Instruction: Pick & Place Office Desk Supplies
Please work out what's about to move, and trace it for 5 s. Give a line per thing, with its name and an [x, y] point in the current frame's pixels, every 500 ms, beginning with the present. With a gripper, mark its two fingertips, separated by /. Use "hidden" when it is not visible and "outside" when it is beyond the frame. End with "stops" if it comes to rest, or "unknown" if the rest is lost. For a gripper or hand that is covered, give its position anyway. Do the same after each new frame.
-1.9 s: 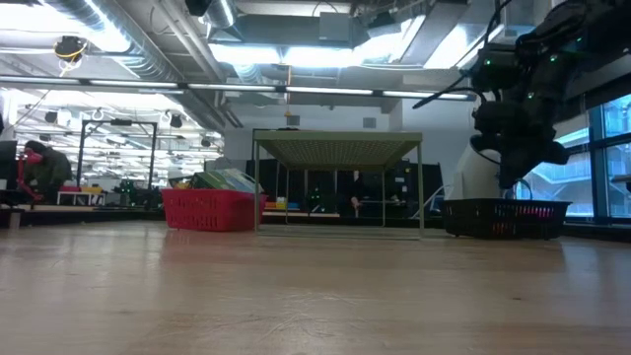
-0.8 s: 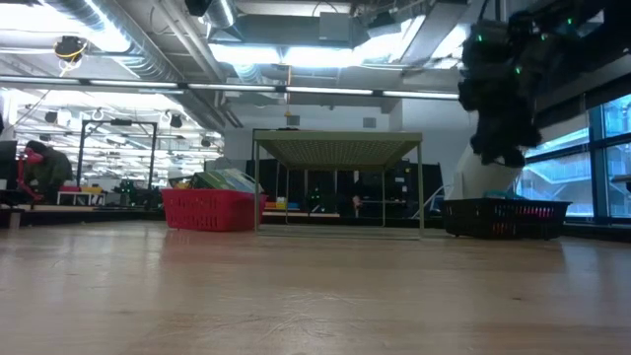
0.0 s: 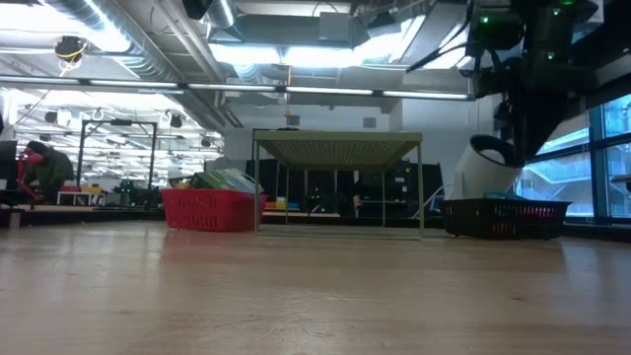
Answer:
black plastic basket: [506, 219] [506, 219] [506, 219] [506, 219] [506, 218] [507, 218] [507, 192] [508, 166] [503, 132] [492, 87] [429, 68]
robot's right gripper: [525, 158]/[518, 160] [520, 180]/[508, 180] [518, 189]/[505, 190] [526, 208]/[512, 206] [536, 223]/[524, 221] [527, 236]/[521, 235] [525, 229]/[525, 229] [524, 194]/[523, 194] [506, 134]/[506, 134] [493, 90]/[493, 90] [427, 73]/[427, 73]

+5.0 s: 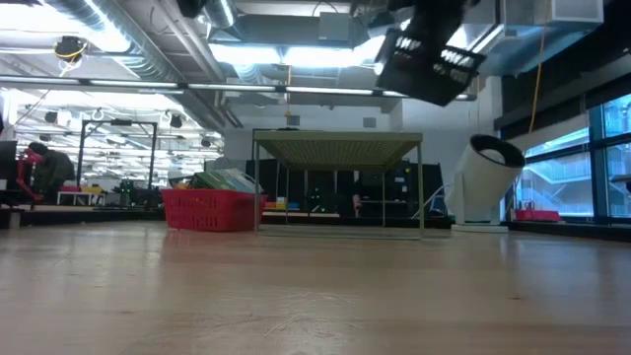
black plastic basket: [429, 68] [385, 90] [362, 102] [356, 110] [353, 120] [353, 123] [347, 130] [344, 132] [345, 133] stops
robot's right gripper: [427, 73]/[427, 73] [380, 95]/[380, 95] [361, 114]/[361, 114] [350, 118]/[350, 118] [347, 134]/[347, 134] [349, 139]/[349, 139] [347, 148]/[347, 148] [345, 148]/[345, 148] [344, 147]/[343, 147] [339, 146]/[338, 145] [339, 118]/[340, 120]

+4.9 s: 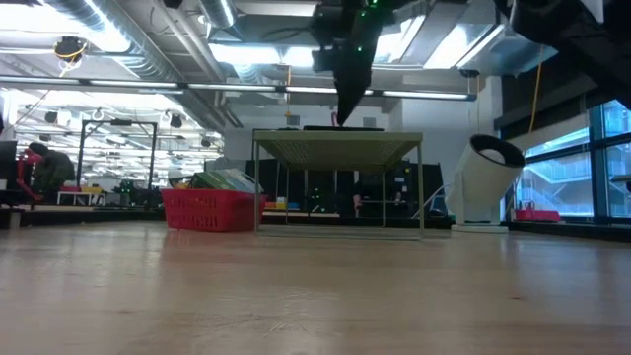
robot's right gripper: [340, 126]/[341, 126] [340, 104]/[342, 107] [335, 124]/[339, 126] [330, 118]/[332, 120] [336, 103]/[336, 106] [327, 98]/[326, 101] [333, 138]/[332, 140] [331, 143]/[330, 144] [334, 155]/[333, 155] [331, 148]/[331, 149] [334, 148]/[334, 150]

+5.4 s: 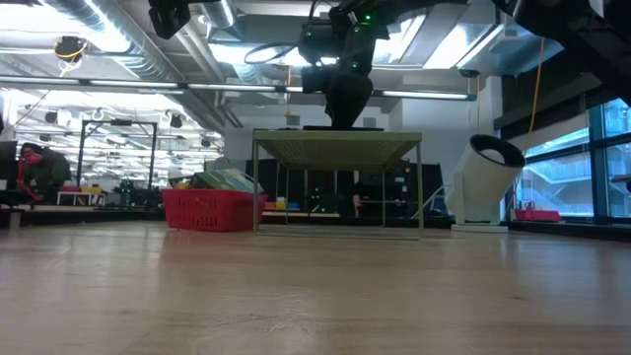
white coiled cable: hidden hidden hidden hidden hidden hidden [331, 116] [322, 111] [331, 106] [340, 120] [344, 127]
robot's right gripper: [335, 148]/[334, 149] [334, 133]/[333, 135] [330, 131]/[330, 134] [331, 146]/[331, 148] [332, 148]/[332, 148] [337, 148]/[337, 148] [338, 133]/[338, 133] [321, 95]/[321, 95] [328, 95]/[328, 95] [341, 108]/[341, 108] [341, 121]/[341, 121]

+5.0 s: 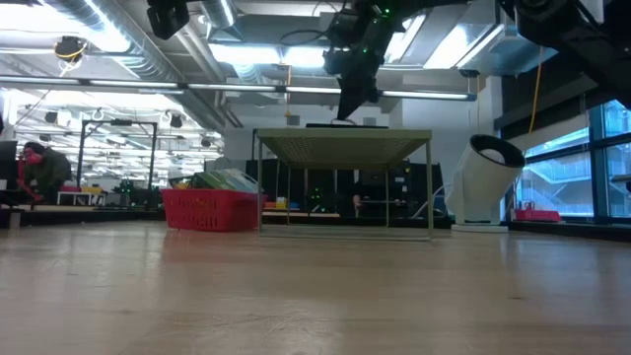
red plastic basket: [213, 210] [213, 210] [213, 210] [213, 210] [213, 210] [213, 210] [211, 210] [207, 210] [200, 210] [178, 206] [170, 195]
robot's left gripper: outside [218, 2]/outside [190, 117]/[186, 112] [195, 162]/[185, 163] [195, 189]/[186, 195] [205, 193]/[195, 200] [205, 200]/[197, 202] [196, 224]/[190, 228] [191, 226]/[191, 227] [179, 224]/[179, 224] [182, 201]/[182, 201]
robot's right gripper: [341, 121]/[341, 121] [338, 112]/[344, 118] [355, 26]/[359, 37] outside outside outside outside outside outside stops

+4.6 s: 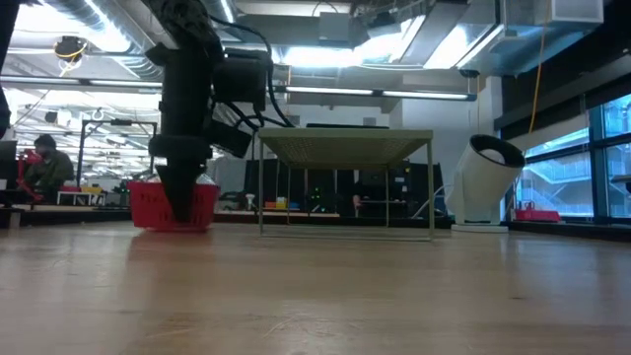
red plastic basket: [174, 205] [169, 193] [164, 180] [174, 151] [193, 111] [206, 81] [237, 55] [278, 68] [308, 88] [319, 96] [319, 102]
robot's left gripper: [180, 220]/[180, 220] [181, 198]/[181, 198] [166, 197]/[166, 197] [182, 161]/[182, 161] [203, 115]/[203, 115] [208, 82]/[208, 82] [220, 56]/[220, 56] [241, 68]/[241, 68] [269, 102]/[268, 102] [280, 106]/[280, 106] [281, 109]/[279, 110]

